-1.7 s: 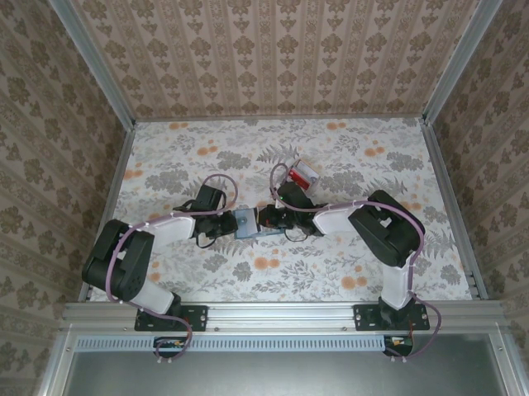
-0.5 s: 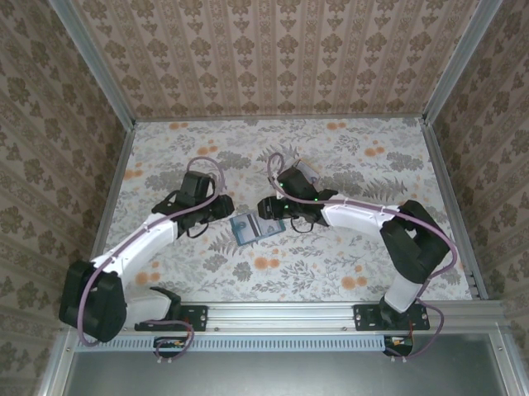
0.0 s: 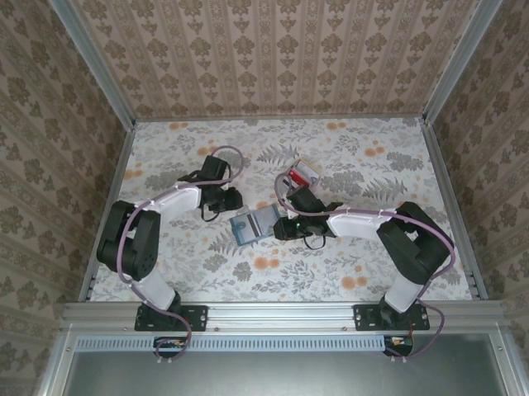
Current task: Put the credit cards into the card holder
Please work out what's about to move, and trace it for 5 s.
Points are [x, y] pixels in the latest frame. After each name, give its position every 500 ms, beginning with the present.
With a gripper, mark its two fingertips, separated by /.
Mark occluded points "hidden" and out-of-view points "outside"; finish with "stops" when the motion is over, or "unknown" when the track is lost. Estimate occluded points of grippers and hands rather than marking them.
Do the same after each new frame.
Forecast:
blue card holder: [256, 224] [252, 224] [247, 224] [244, 224] [245, 223] [247, 222] [250, 222] stops
white card with black stripe: [247, 227] [243, 225] [239, 223] [237, 221] [240, 219] [243, 219] [246, 220] [249, 221] stops
robot's left gripper: [233, 206]/[239, 205] [231, 232]/[235, 231] [247, 240]/[252, 239] [221, 211]/[230, 208] [209, 220]/[217, 216] [225, 228]/[233, 225] [220, 216]/[229, 213] [256, 182]/[265, 179] [272, 185]/[281, 183] [277, 183]/[286, 181] [278, 182]/[287, 180]
robot's right gripper: [276, 233]/[282, 232] [264, 224]/[269, 224] [251, 206]/[257, 206] [260, 207]/[266, 206] [259, 234]/[266, 233] [271, 224]/[279, 223] [290, 188]/[299, 187] [309, 161]/[320, 160] [309, 171]/[321, 169] stops

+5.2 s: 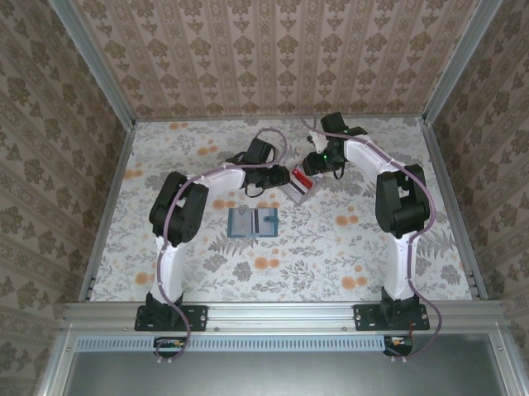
white patterned card: [308, 171] [308, 170] [309, 170] [310, 170] [312, 167] [314, 163] [316, 159] [312, 155] [306, 151] [300, 147] [293, 151]
robot's left gripper: [278, 183]/[287, 181] [279, 182]/[288, 180] [279, 182]/[288, 180] [279, 182]/[288, 180] [279, 182]/[288, 180] [280, 182]/[288, 180] [278, 185]/[288, 182] [284, 163]/[295, 159] [288, 157]/[293, 152] [293, 153]/[294, 151] [287, 154]/[287, 154]
robot's right gripper: [308, 172]/[319, 169] [310, 170]/[321, 168] [313, 170]/[325, 168] [316, 168]/[326, 166] [320, 164]/[325, 163] [319, 162]/[320, 162] [321, 156]/[321, 156] [319, 153]/[319, 153] [310, 147]/[310, 147] [305, 146]/[305, 146] [302, 153]/[304, 157]

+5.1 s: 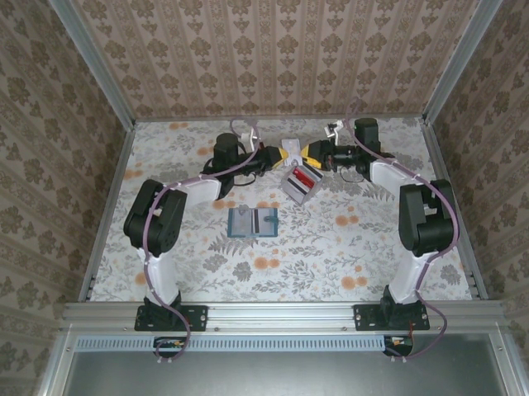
white patterned card: [292, 152] [293, 156] [286, 176] [266, 227] [262, 224] [259, 221] [254, 219] [253, 219] [252, 219] [249, 219] [246, 219]
robot's left gripper: [286, 156]/[286, 156] [287, 160]/[287, 160] [264, 170]/[267, 166] [220, 204]/[228, 199] [219, 222]/[224, 219] [226, 228]/[231, 226] stops
robot's right gripper: [300, 154]/[303, 159] [297, 156]/[298, 158] [290, 177]/[290, 177] [270, 225]/[270, 225] [264, 222]/[264, 222] [262, 220]/[262, 220] [258, 219]/[258, 219] [257, 218]/[257, 218] [257, 216]/[257, 216] [256, 216]/[256, 216] [249, 218]/[250, 218]

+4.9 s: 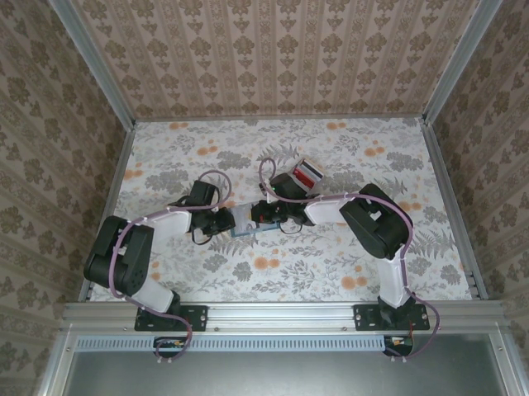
robot's left gripper: [229, 226]/[233, 225] [230, 226]/[233, 225] [233, 226]/[236, 224] [232, 220]/[236, 218] [240, 213]/[246, 211] [242, 216]/[248, 215] [244, 218]/[249, 217] [249, 215]/[254, 215] [258, 217]/[259, 216] stops
robot's right gripper: [250, 218]/[251, 218] [245, 219]/[249, 218] [252, 214]/[260, 213] [274, 223]/[283, 221] [279, 223]/[290, 220] [280, 216]/[289, 213] [272, 219]/[282, 218] stops

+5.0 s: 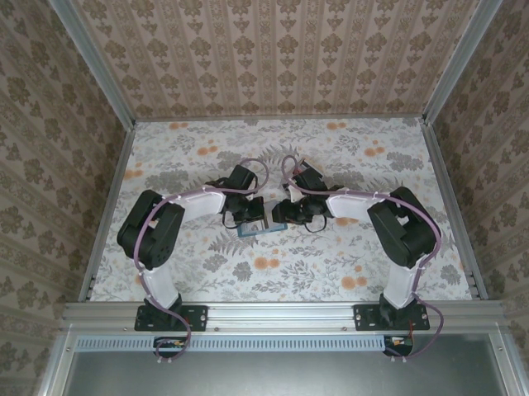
robot's left gripper: [261, 218]/[261, 218] [262, 218]/[262, 218] [262, 218]/[262, 218] [255, 217]/[262, 216] [238, 219]/[246, 216] [212, 212]/[219, 207] [228, 203]/[235, 199] [266, 183]/[273, 181] [282, 178]/[288, 177] stops
robot's right gripper: [273, 219]/[282, 220] [273, 217]/[282, 218] [272, 220]/[280, 221] [263, 215]/[271, 217] [249, 216]/[256, 218] [243, 215]/[250, 216] [296, 172]/[307, 172] [314, 166]/[326, 164] stops

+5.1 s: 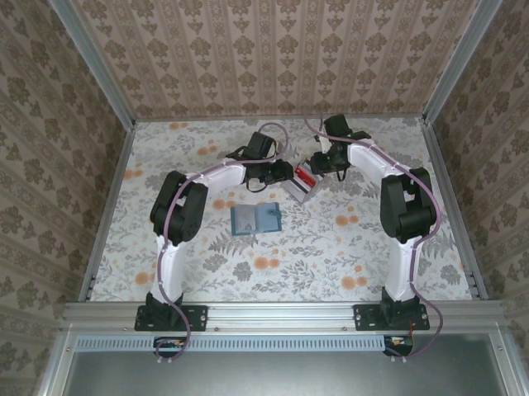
white card with black stripe: [310, 171] [312, 169] [313, 167] [316, 163] [315, 158] [307, 165] [292, 188] [268, 217] [265, 221] [261, 219] [258, 217]
robot's left gripper: [285, 178]/[291, 176] [285, 178]/[291, 176] [285, 178]/[291, 176] [285, 178]/[291, 176] [280, 179]/[288, 177] [265, 175]/[272, 173] [232, 196]/[239, 193] [227, 213]/[234, 210] [229, 223]/[234, 220] stops
robot's right gripper: [316, 169]/[327, 167] [318, 167]/[327, 166] [320, 164]/[324, 164] [320, 159]/[320, 159] [321, 155]/[321, 155] [314, 160]/[314, 160] [298, 187]/[298, 187] [274, 215]/[274, 215] [270, 218]/[270, 219] [267, 218]/[267, 218] [265, 215]/[265, 215]

